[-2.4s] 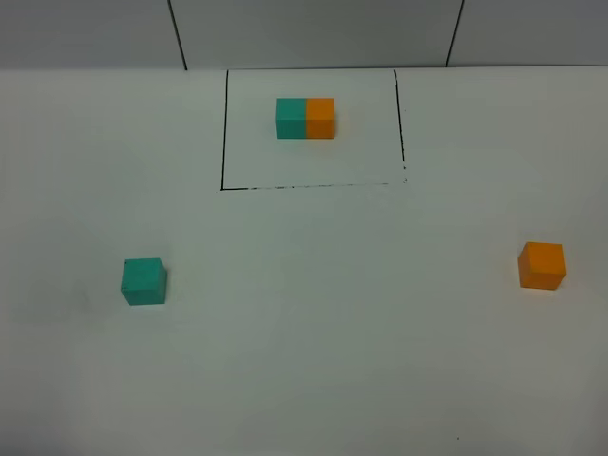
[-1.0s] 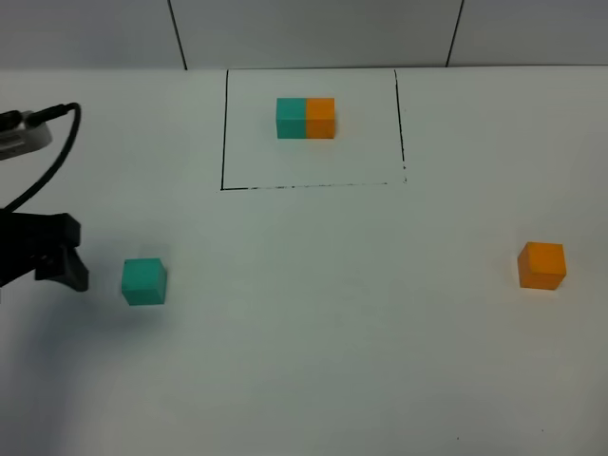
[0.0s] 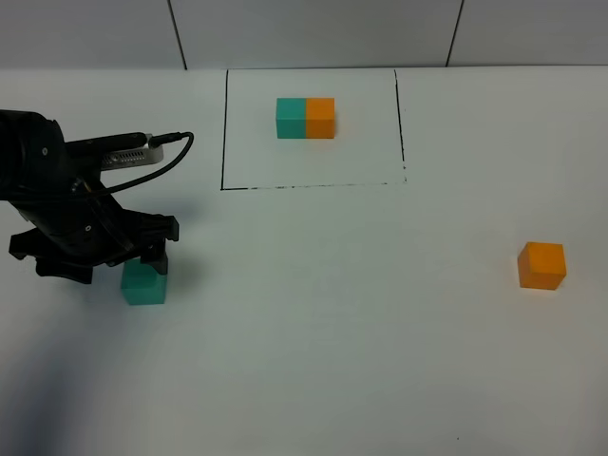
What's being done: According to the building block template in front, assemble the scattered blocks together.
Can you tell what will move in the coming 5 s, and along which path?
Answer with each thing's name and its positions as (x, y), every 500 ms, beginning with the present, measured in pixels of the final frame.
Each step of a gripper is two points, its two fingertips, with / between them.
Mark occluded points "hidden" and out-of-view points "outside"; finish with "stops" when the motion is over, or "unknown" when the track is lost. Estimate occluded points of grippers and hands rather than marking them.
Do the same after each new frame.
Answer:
teal cube: (144, 281) (144, 281) (144, 281) (181, 251) (235, 238) (289, 226) (309, 223) stops
left gripper: (85, 281)/(162, 272) (106, 288)/(180, 282) (118, 299)/(174, 295) (169, 249)/(190, 268) (225, 234)/(235, 259) (281, 220)/(282, 251) (301, 217)/(298, 250) (301, 215)/(298, 251) (303, 201)/(295, 229) (217, 139)/(225, 160) (87, 127)/(112, 140)

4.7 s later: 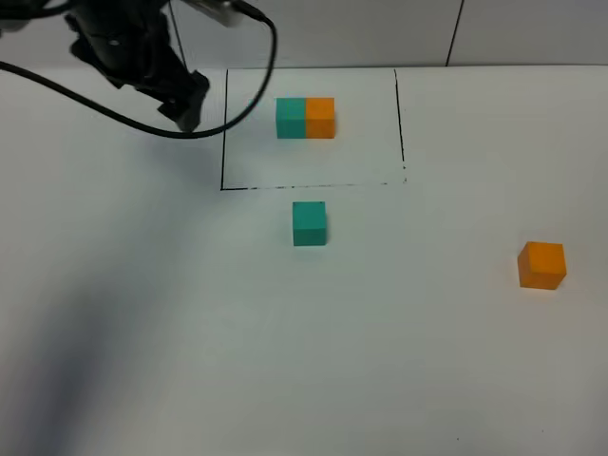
left gripper: (171, 110)/(189, 129) (46, 135)/(73, 145) outside outside outside outside outside outside outside outside outside

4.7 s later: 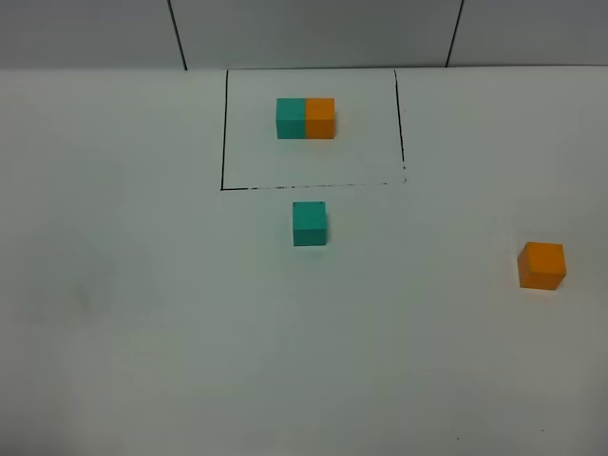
orange cube: (541, 265) (541, 265) (541, 265) (541, 265) (541, 265) (541, 265) (541, 265) (541, 265) (541, 266) (514, 247) (412, 225)
right gripper: outside outside outside (594, 370)/(606, 380) (542, 300)/(605, 305) (510, 269)/(588, 271) (499, 270)/(576, 272) (498, 275)/(570, 275) (515, 278)/(566, 276) (504, 260)/(529, 246) (417, 246)/(418, 215)

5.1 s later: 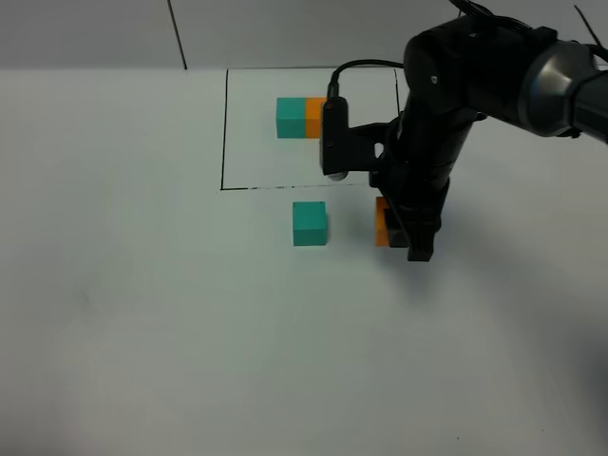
orange cube: (393, 221) (367, 221) (353, 221) (351, 222) (346, 223) (345, 223) stops
right gripper: (401, 244)/(398, 211) (373, 242)/(372, 210) (358, 243)/(357, 211) (356, 245)/(356, 213) (352, 246)/(352, 214) (351, 246)/(351, 214) (351, 246)/(351, 214) (350, 247)/(350, 214) (349, 247)/(349, 214) (346, 249)/(347, 214) (345, 255)/(346, 210)

